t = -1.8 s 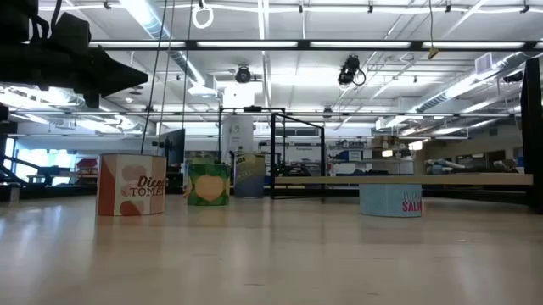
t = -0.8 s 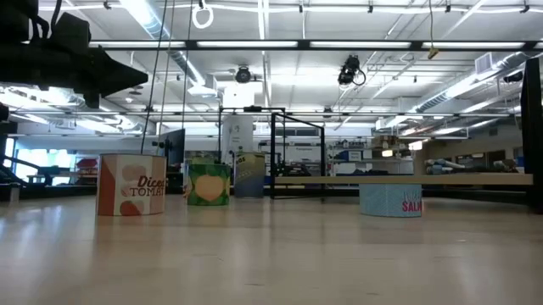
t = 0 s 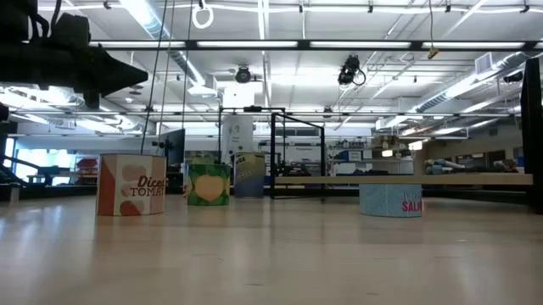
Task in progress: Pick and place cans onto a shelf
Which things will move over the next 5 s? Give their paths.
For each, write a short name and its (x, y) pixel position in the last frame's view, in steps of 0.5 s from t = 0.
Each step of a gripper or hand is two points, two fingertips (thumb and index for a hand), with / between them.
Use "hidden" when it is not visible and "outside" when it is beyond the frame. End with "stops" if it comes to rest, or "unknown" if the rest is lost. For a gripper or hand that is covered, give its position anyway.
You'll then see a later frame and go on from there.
diced tomatoes can: (132, 185) (132, 185) (132, 185) (132, 185) (132, 185) (132, 185) (132, 185) (138, 185) (142, 180) (151, 178) (157, 183)
robot's left gripper: (148, 79)/(148, 77) (130, 52)/(129, 52) (138, 64)/(138, 63) (132, 31)/(130, 25) (115, 58)/(100, 20) (121, 135)/(111, 134) (143, 148)/(144, 146) (149, 163)/(152, 163) (146, 160)/(152, 155) (151, 163)/(156, 157) (166, 154)/(175, 145)

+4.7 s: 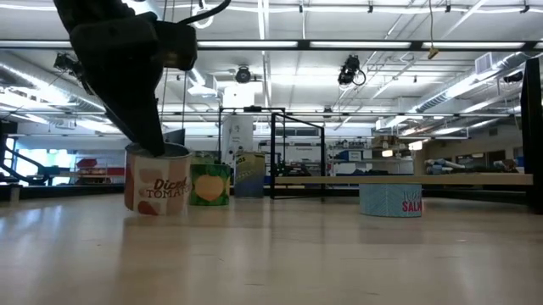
diced tomatoes can: (157, 179) (158, 186) (160, 174) (168, 185) (170, 185) (173, 185) (241, 126) (299, 117) (350, 124) (365, 156) (365, 158)
robot's left gripper: (158, 160)/(162, 155) (162, 155)/(168, 144) (168, 171)/(174, 172) (174, 152)/(179, 150) (173, 159)/(184, 159) (167, 176)/(176, 178) (231, 130)/(228, 125) (304, 72)/(300, 66) (353, 120)/(340, 122) (367, 151)/(354, 155) (365, 150)/(355, 158)
robot's right gripper: outside outside outside outside outside outside outside outside outside (402, 5)/(400, 8) (418, 29)/(413, 41)

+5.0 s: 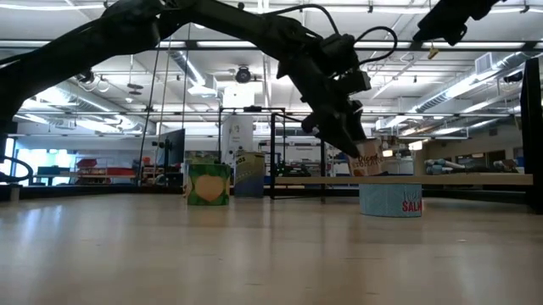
robot's left gripper: (365, 150)/(355, 158) (363, 152)/(354, 159) (358, 155)/(347, 161) (356, 156)/(346, 164) (353, 131)/(348, 137) (305, 51)/(303, 33) outside (187, 35)/(181, 2) (184, 79)/(187, 54) (187, 72)/(187, 43) (182, 80)/(182, 58)
robot's right gripper: (418, 29)/(413, 41) (422, 25)/(413, 47) (422, 32)/(413, 54) (422, 33)/(413, 54) (424, 32)/(413, 54) (381, 29)/(374, 47) (288, 6)/(287, 30) (218, 65)/(223, 86) (205, 109)/(214, 125) (205, 105)/(215, 120) (196, 143)/(207, 152)

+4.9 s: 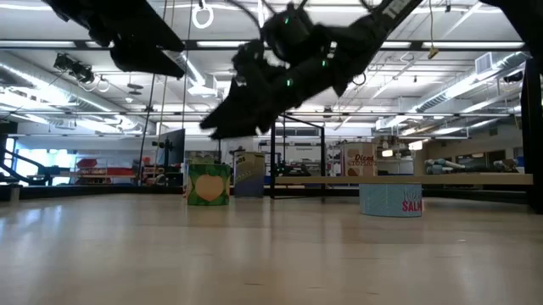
green peach can: (208, 185) (208, 182) (207, 180) (210, 184) (217, 185) (257, 86) (359, 83) (378, 134) (372, 136) (374, 155) (374, 161)
robot's left gripper: (184, 75)/(184, 50) (179, 87)/(181, 66) (179, 88)/(180, 68) (179, 88)/(180, 68) (178, 88)/(180, 67) (161, 66)/(154, 29) (169, 59)/(167, 19) (178, 54)/(178, 16) (181, 54)/(185, 16) (180, 51)/(180, 12) (185, 41)/outside
robot's right gripper: (200, 128)/(210, 139) (179, 160)/(195, 166) (191, 161)/(205, 170) (190, 160)/(200, 170) (197, 171)/(207, 174) (246, 67)/(251, 79) (347, 72)/(355, 79) (362, 123)/(376, 126) (357, 121)/(368, 125) (360, 146)/(372, 148) (359, 158)/(371, 159)

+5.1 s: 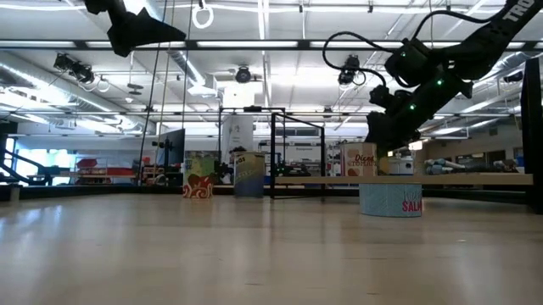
light blue salmon can: (391, 200) (391, 200) (391, 200) (390, 200) (389, 199) (389, 198) (385, 132) (440, 104) (436, 134) (435, 154) (433, 165)
hand on the left: outside outside outside outside outside outside outside outside (34, 149)/(42, 154) (115, 145)/(122, 148) (186, 132)/(192, 134)
robot's left gripper: (186, 37)/outside (189, 28)/outside (191, 33)/outside (190, 35)/outside (190, 37)/outside (189, 39)/(187, 1) (188, 40)/(188, 0) (188, 40)/(187, 1) (188, 40)/(187, 0) (178, 27)/outside (165, 15)/outside
robot's right gripper: (358, 158)/(372, 158) (357, 122)/(370, 125) (369, 54)/(364, 75) (419, 136)/(375, 148) (416, 202)/(364, 194) (410, 204)/(367, 198) (381, 126)/(364, 133) (427, 106)/(447, 108) (416, 139)/(448, 137) (412, 158)/(448, 154) (416, 167)/(453, 166)

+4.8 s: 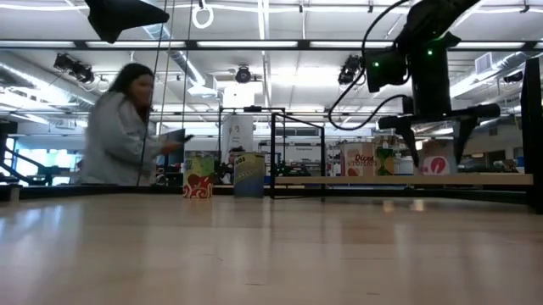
hand on the left: (176, 141)/(182, 144) (200, 118)/(207, 118) (224, 94)/(232, 92) (240, 107)/(248, 107) (254, 128)/(262, 131) (268, 150)/(277, 156) outside outside outside outside outside
hand on the right: outside outside (245, 92)/(238, 96) (256, 110)/(250, 114) (270, 133)/(264, 137) (284, 155)/(278, 160) outside outside outside outside outside
robot's left gripper: (169, 18)/outside (165, 15)/outside (165, 15)/outside (165, 15)/outside (165, 15)/outside outside outside outside outside outside outside
robot's right gripper: (417, 168)/(454, 166) (403, 171)/(442, 174) (403, 164)/(443, 168) (402, 165)/(445, 169) (386, 130)/(427, 139) (313, 51)/(353, 77) outside/(316, 27) outside/(326, 42) outside/(286, 25) outside/(278, 37) outside/(269, 47)

